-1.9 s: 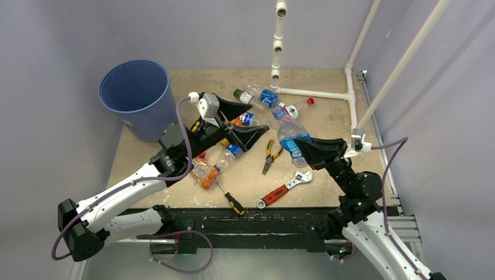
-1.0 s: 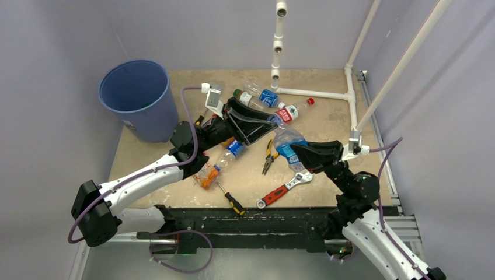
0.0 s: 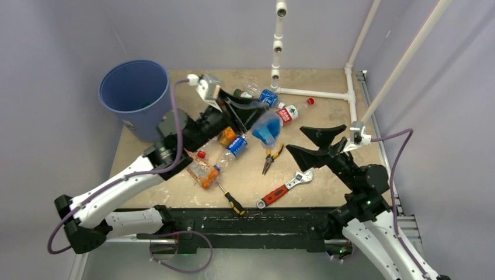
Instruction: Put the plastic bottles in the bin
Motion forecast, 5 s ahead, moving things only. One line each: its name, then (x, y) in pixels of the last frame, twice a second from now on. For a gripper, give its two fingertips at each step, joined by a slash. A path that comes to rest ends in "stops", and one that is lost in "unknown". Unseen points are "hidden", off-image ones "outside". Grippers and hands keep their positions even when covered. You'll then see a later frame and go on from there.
clear bottle with light blue label: (266, 128) (226, 115) (186, 103) (146, 91) hidden hidden hidden hidden hidden hidden hidden
red-capped bottle with red and white label: (289, 114) (289, 114) (289, 114) (289, 114) (289, 114) (289, 114) (289, 114) (289, 114) (289, 114) (287, 115) (266, 120)
robot's left gripper: (261, 99)/(267, 104) (139, 27)/(152, 24) (144, 39)/(152, 36) (140, 62)/(148, 59) (137, 56)/(163, 45) (205, 82)/(231, 87) (212, 119)/(234, 126) stops
robot's right gripper: (287, 143)/(300, 127) (290, 140)/(305, 128) (292, 145)/(308, 133) (285, 146)/(300, 136) (282, 145)/(297, 135) (286, 128)/(303, 133) (292, 115)/(305, 128) (287, 114)/(299, 126) (283, 112)/(291, 121) (284, 117)/(289, 122) (266, 125)/(272, 123)

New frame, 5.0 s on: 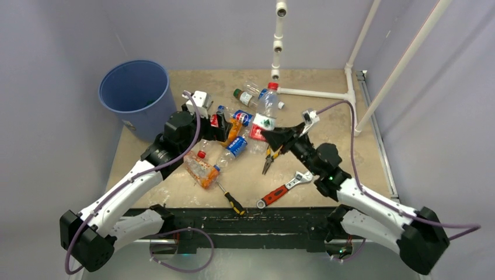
red-capped bottle with red and white label: (264, 121) (266, 148) (261, 154) (260, 155) (260, 155) (259, 151) (257, 146) (257, 142) (260, 140) (259, 140) (255, 136)
robot's left gripper: (209, 118)/(231, 123) (230, 116)/(243, 135) (243, 110)/(250, 124) (251, 117)/(258, 123) (258, 124)/(261, 127) (258, 123)/(261, 126) (249, 113)/(252, 118) (248, 113)/(252, 120) (252, 100)/(256, 108) (255, 105)/(259, 111) (255, 109)/(257, 113)
robot's right gripper: (264, 129)/(270, 127) (267, 158)/(272, 152) (262, 166)/(267, 159) (262, 166)/(267, 159) (261, 166)/(266, 159) (257, 170)/(267, 157) (253, 167)/(265, 150) (250, 160)/(257, 151) (253, 158)/(260, 149) (253, 158)/(260, 148) (248, 163)/(262, 145)

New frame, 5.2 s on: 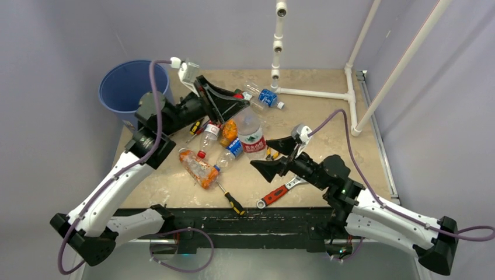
red-capped bottle with red and white label: (249, 129) (215, 88) hidden hidden hidden (151, 84) hidden hidden hidden hidden hidden
robot's left gripper: (244, 95)/(248, 100) (174, 38)/(185, 38) (126, 27)/(136, 23) (138, 60)/(146, 57) (133, 69)/(157, 59) (118, 42)/(147, 27) (141, 51)/(168, 41) (149, 64)/(166, 59) (152, 62)/(161, 60) (126, 59)/(136, 54) (120, 88)/(127, 82)
robot's right gripper: (251, 161)/(265, 142) (268, 160)/(279, 139) (262, 161)/(274, 143) (265, 162)/(278, 143) (266, 162)/(279, 144) (265, 160)/(279, 144) (264, 159)/(278, 143) (264, 159)/(278, 143) (265, 159)/(279, 143) (265, 160)/(280, 144) (268, 160)/(282, 144)

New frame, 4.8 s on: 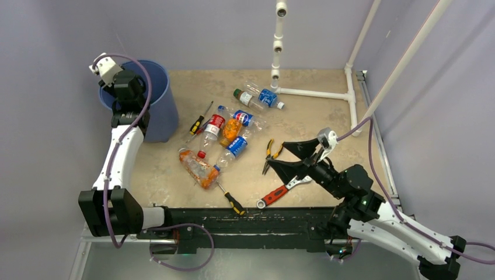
robot's left gripper: (118, 85)/(125, 79) (120, 94)/(135, 81) (114, 73)/(135, 54) (193, 85)/(218, 81) (204, 110)/(229, 111) (206, 119)/(230, 122) stops
robot's right gripper: (268, 160)/(282, 143) (269, 161)/(282, 144) (268, 161)/(282, 144) (263, 151)/(281, 143) (273, 138)/(293, 141) (280, 120)/(295, 127) (274, 115)/(288, 122) (278, 100)/(289, 109) (278, 103)/(285, 110) (278, 102)/(283, 108) (279, 104)/(281, 106)

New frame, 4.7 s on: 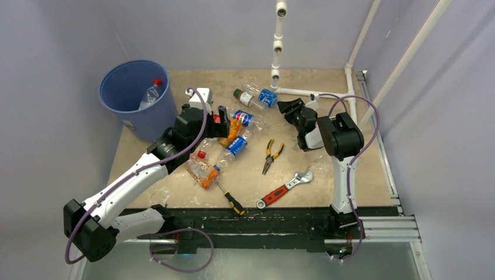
white-capped bottle with blue label: (262, 94) (265, 90) (268, 85) (259, 113) (251, 137) (245, 144) (242, 154) (240, 153) (240, 153) (241, 149) (237, 142)
robot's left gripper: (206, 119)/(229, 121) (206, 118)/(229, 121) (204, 117)/(227, 119) (188, 107)/(213, 115) (235, 122)/(246, 146) (233, 108)/(245, 136) (242, 129)/(249, 157) (246, 137)/(253, 164) (249, 143)/(254, 165) (249, 146)/(252, 158) (250, 130)/(254, 144)
robot's right gripper: (279, 102)/(283, 107) (280, 107)/(282, 109) (286, 101)/(289, 102) (279, 118)/(283, 118) (278, 143)/(283, 141) (273, 143)/(277, 140) (264, 150)/(269, 146) (259, 146)/(263, 141) (256, 146)/(259, 141) (247, 151)/(258, 133) (261, 161)/(274, 136)

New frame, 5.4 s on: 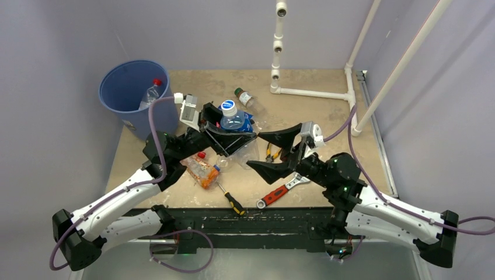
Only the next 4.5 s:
robot's left gripper: (254, 122)/(256, 133) (255, 122)/(256, 133) (236, 100)/(245, 122) (249, 102)/(254, 111) (247, 106)/(250, 111) (231, 97)/(236, 103) (241, 103)/(246, 109) (231, 104)/(238, 115) (240, 102)/(248, 113) (242, 105)/(247, 113)
robot's right gripper: (248, 161)/(258, 134) (233, 158)/(238, 142) (239, 160)/(244, 143) (239, 160)/(245, 143) (237, 165)/(246, 141) (241, 164)/(251, 139) (228, 158)/(234, 142) (236, 152)/(242, 137) stops

